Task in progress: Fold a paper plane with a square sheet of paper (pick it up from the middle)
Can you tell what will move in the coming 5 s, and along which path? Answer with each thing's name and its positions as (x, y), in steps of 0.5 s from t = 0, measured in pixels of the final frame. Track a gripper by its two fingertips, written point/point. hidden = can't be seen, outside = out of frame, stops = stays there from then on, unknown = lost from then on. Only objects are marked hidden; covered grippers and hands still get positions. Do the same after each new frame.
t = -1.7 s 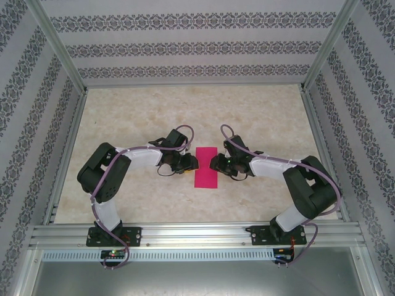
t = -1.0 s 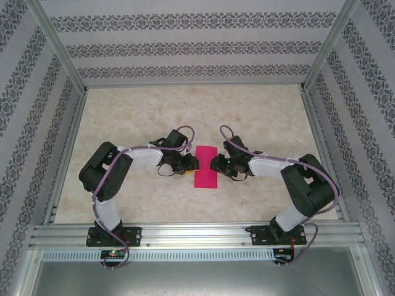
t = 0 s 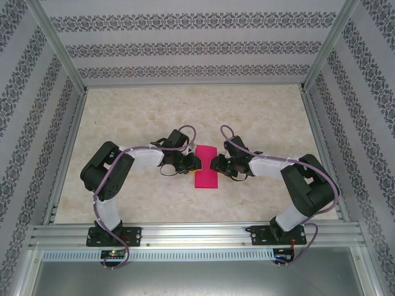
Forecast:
robot's left gripper: (198, 170)/(201, 169) (200, 167)/(202, 167) (201, 165)/(202, 165) (197, 166)/(197, 166) (196, 167)/(197, 167) (196, 167)/(197, 167) (196, 167)/(197, 167) (196, 167)/(197, 167) (196, 167)/(197, 167) (193, 167)/(197, 165) (182, 161)/(188, 160)
robot's right gripper: (211, 168)/(217, 170) (211, 165)/(218, 168) (218, 156)/(235, 160) (223, 153)/(240, 158) (207, 170)/(223, 167) (203, 175)/(217, 170) (189, 183)/(202, 175) (187, 185)/(197, 179) (194, 182)/(195, 181) (195, 181)/(196, 181) (198, 178)/(198, 178)

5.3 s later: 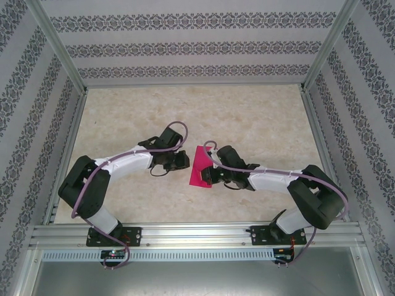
robot's left gripper: (184, 166)/(187, 166) (192, 176)/(194, 175) (195, 178)/(196, 178) (195, 178)/(196, 178) (195, 177)/(197, 177) (195, 178)/(196, 178) (195, 178)/(196, 178) (196, 178)/(196, 178) (195, 178)/(196, 178) (193, 177)/(194, 177) (193, 176)/(193, 176)
robot's right gripper: (201, 176)/(201, 176) (207, 173)/(207, 173) (209, 170)/(209, 170) (212, 171)/(212, 171) (212, 168)/(212, 168) (211, 166)/(211, 166) (212, 167)/(212, 167) (211, 167)/(211, 167) (211, 168)/(212, 168) (210, 164)/(210, 164) (209, 164)/(210, 164)

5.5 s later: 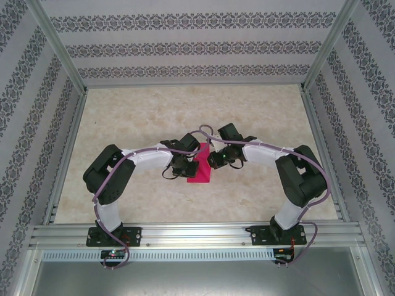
robot's left gripper: (192, 176)/(193, 176) (192, 176)/(193, 176) (191, 176)/(192, 176) (191, 176)/(192, 176) (192, 171)/(195, 172) (196, 158)/(199, 157) (198, 159)/(201, 158) (195, 164)/(198, 162) stops
robot's right gripper: (209, 163)/(209, 163) (207, 164)/(207, 163) (205, 165)/(206, 165) (206, 165)/(206, 165) (205, 164)/(206, 164) (205, 164)/(205, 164) (205, 164)/(205, 164) (205, 164)/(205, 164) (204, 158)/(208, 157) (200, 168)/(201, 168) (199, 174)/(201, 175)

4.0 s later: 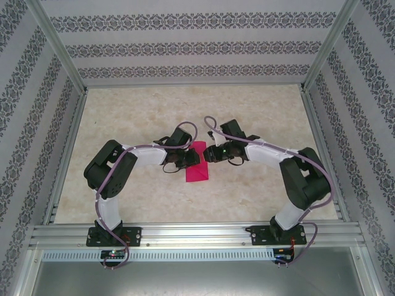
robot's right gripper: (204, 157)/(208, 156) (200, 168)/(201, 168) (199, 174)/(201, 175) (202, 178)/(203, 178) (203, 179)/(205, 180) (206, 180)/(206, 180) (198, 170)/(198, 170) (199, 174)/(199, 174) (202, 177)/(202, 177) (204, 180)/(205, 180) (207, 180)/(208, 181)

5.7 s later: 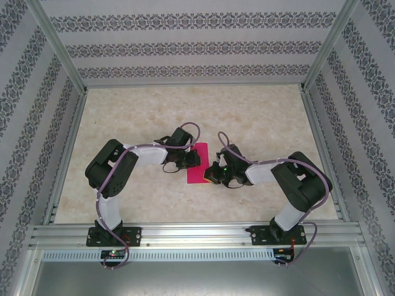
robot's left gripper: (197, 165)/(199, 165) (201, 167)/(203, 166) (201, 173)/(202, 173) (196, 169)/(197, 168) (189, 163)/(190, 162) (180, 157)/(182, 156) (199, 165)/(200, 165) (197, 167)/(198, 167) (196, 166)/(197, 166) (196, 166)/(197, 166) (192, 161)/(195, 160)
robot's right gripper: (203, 178)/(203, 178) (203, 178)/(203, 178) (203, 178)/(203, 178) (203, 178)/(203, 178) (203, 178)/(203, 178) (202, 178)/(202, 178) (202, 178)/(202, 178) (199, 174)/(199, 174) (198, 175)/(198, 175) (206, 183)/(207, 183) (212, 163)/(217, 166)

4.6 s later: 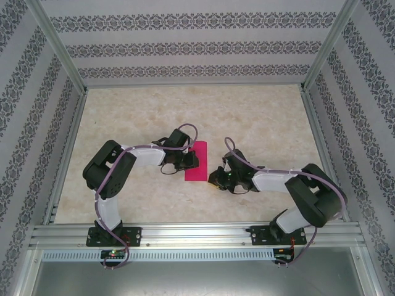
folded pink paper: (196, 161) (196, 161) (196, 161) (195, 161) (195, 161) (195, 161) (195, 161) (194, 161) (194, 161) (194, 161) (205, 154)
robot's left gripper: (196, 166)/(197, 166) (191, 159)/(194, 159) (189, 158)/(191, 157) (190, 159)/(192, 159) (189, 163)/(191, 162) (189, 163)/(191, 162) (188, 163)/(190, 163) (188, 163)/(190, 163) (187, 163)/(190, 163) (187, 163)/(190, 162) (180, 145)/(184, 143)
robot's right gripper: (208, 182)/(210, 183) (211, 161)/(217, 165) (204, 162)/(210, 165) (202, 163)/(207, 166) (201, 162)/(206, 166) (200, 161)/(204, 165) (200, 162)/(205, 166) (200, 165)/(205, 167) (198, 163)/(202, 165) (198, 164)/(200, 165) (206, 153)/(206, 153)

